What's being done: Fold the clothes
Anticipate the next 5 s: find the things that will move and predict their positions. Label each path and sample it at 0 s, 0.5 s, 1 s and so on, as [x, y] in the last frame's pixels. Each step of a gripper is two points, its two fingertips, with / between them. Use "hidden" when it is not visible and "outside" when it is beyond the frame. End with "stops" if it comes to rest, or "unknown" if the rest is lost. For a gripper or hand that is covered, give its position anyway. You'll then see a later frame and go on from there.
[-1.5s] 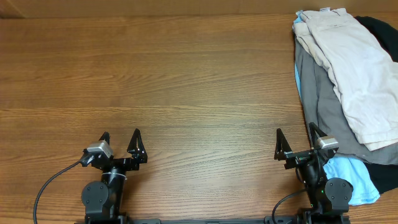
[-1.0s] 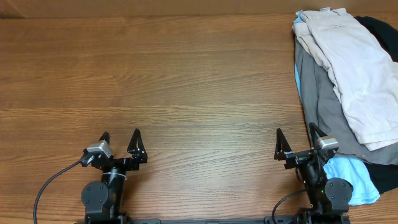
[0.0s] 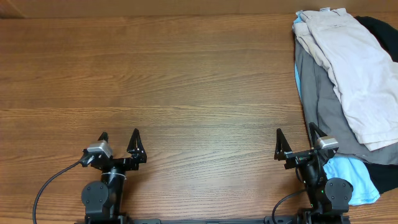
robot's left gripper: [107, 133]/[136, 129] [106, 133]/[135, 129] [105, 133]/[135, 129] [107, 130]/[139, 130] [101, 74]/[137, 76] [123, 20]/[157, 26] [133, 40]/[163, 43] [139, 50]/[167, 53] [142, 53]/[170, 55] [142, 51]/[170, 54] [142, 46]/[169, 49]
robot's right gripper: [279, 129]/[310, 124] [285, 127]/[317, 124] [289, 125]/[322, 123] [292, 122]/[328, 115] [281, 51]/[314, 34] [284, 5]/outside [301, 3]/outside [309, 11]/[335, 13] [302, 36]/[325, 38] [322, 40]/[333, 42] [323, 43]/[324, 43]

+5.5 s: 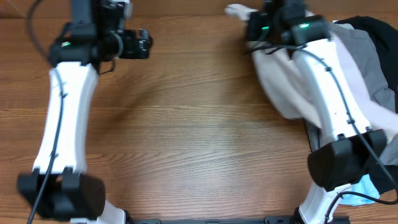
beige shorts: [320, 81] [203, 110] [199, 111] [199, 111] [199, 111] [198, 102] [197, 91] stops
robot's left gripper: [120, 40]/[149, 41] [67, 48]/[102, 42] [75, 57]/[110, 51] [117, 65]/[148, 67] [124, 55]/[153, 60] [126, 55]/[155, 61] [126, 55]/[155, 60] [123, 60]/[152, 63] [104, 61]/[138, 62] stops
robot's right gripper: [245, 26]/[245, 26] [132, 67]/[144, 64] [203, 60]/[233, 62] [220, 95]/[248, 97] [230, 104]/[247, 107] [233, 64]/[248, 68] [252, 28]/[277, 37] [217, 61]/[241, 67] [195, 117]/[221, 118] [208, 141]/[226, 142] [219, 142]/[219, 142]

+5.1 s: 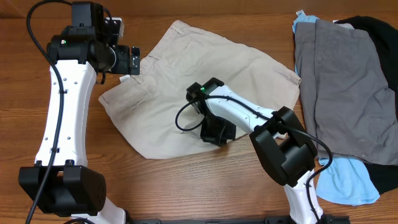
robot's right gripper: [223, 146]/[224, 146] [235, 148]/[235, 148] [221, 102]/[221, 102] [209, 85]/[237, 90] [228, 118]/[256, 126] [221, 142]/[242, 146] [206, 145]/[227, 143] [206, 149]/[223, 148] [208, 149]/[222, 149] [222, 149]/[223, 149] [216, 144]/[236, 148]

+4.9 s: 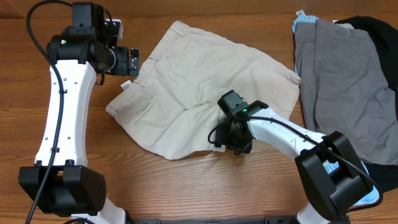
beige shorts: [198, 91] [198, 91] [202, 95] [211, 101] [215, 108] [215, 108] [215, 108] [215, 108] [185, 105] [166, 105] [166, 105]
robot's left gripper: [103, 64]/[137, 65] [104, 64]/[137, 65] [104, 65]/[137, 66] [104, 65]/[137, 66] [104, 65]/[137, 66] [146, 41]/[174, 49] [156, 67]/[181, 74] [150, 78]/[175, 85] [114, 93]/[140, 88] [98, 100]/[123, 90] [77, 54]/[109, 44]
robot's right gripper: [217, 145]/[236, 149] [216, 143]/[222, 143] [247, 161]/[247, 161] [263, 194]/[263, 194] [240, 160]/[267, 173] [246, 105]/[274, 118] [246, 105]/[275, 116] [245, 105]/[275, 117] [242, 106]/[272, 117] [227, 107]/[256, 115] [218, 120]/[244, 121]

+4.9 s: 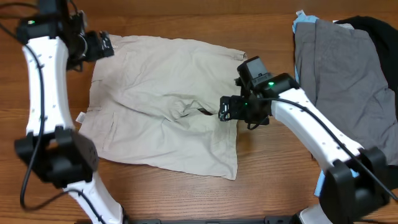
beige shorts: [166, 105] [166, 105] [170, 107] [174, 109] [177, 111] [180, 110] [189, 112] [193, 112] stops
robot's left gripper: [83, 60]/[113, 50] [81, 51]/[113, 43] [82, 51]/[114, 43] [81, 50]/[114, 43] [88, 57]/[118, 50] [91, 63]/[121, 56] [84, 59]/[116, 53] [75, 63]/[112, 56] [76, 117]/[111, 101] [102, 163]/[122, 139] [109, 155]/[114, 145]
robot's right gripper: [219, 117]/[247, 119] [231, 127]/[231, 127] [262, 134]/[263, 134] [242, 91]/[268, 98] [243, 99]/[252, 101] [258, 94]/[262, 96] [266, 74]/[286, 84] [283, 101]/[310, 115] [271, 149]/[297, 163] [253, 179]/[272, 194] [253, 177]/[269, 189]

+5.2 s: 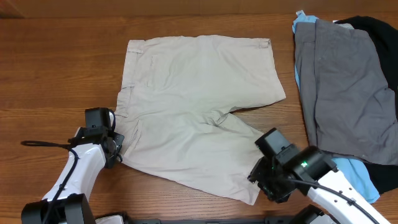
beige shorts: [193, 112] [193, 112] [194, 113] [194, 112] [192, 110] [188, 116] [189, 110] [184, 103] [185, 99] [186, 95] [189, 94]
robot's left gripper: [111, 150]/[111, 150] [111, 150]/[111, 150] [111, 151]/[111, 151] [106, 153]/[106, 153] [90, 134]/[90, 133] [80, 136]/[80, 135] [82, 114]/[82, 114] [88, 87]/[88, 87] [104, 65]/[104, 65] [94, 58]/[94, 58] [93, 84]/[93, 84]
robot's right gripper: [251, 180]/[266, 192] [249, 195]/[260, 205] [250, 199]/[256, 204] [262, 198]/[262, 198] [282, 178]/[282, 178] [278, 152]/[278, 152] [264, 93]/[264, 93] [253, 76]/[253, 76] [264, 75]/[264, 75] [266, 76]/[266, 76] [278, 88]/[278, 88]

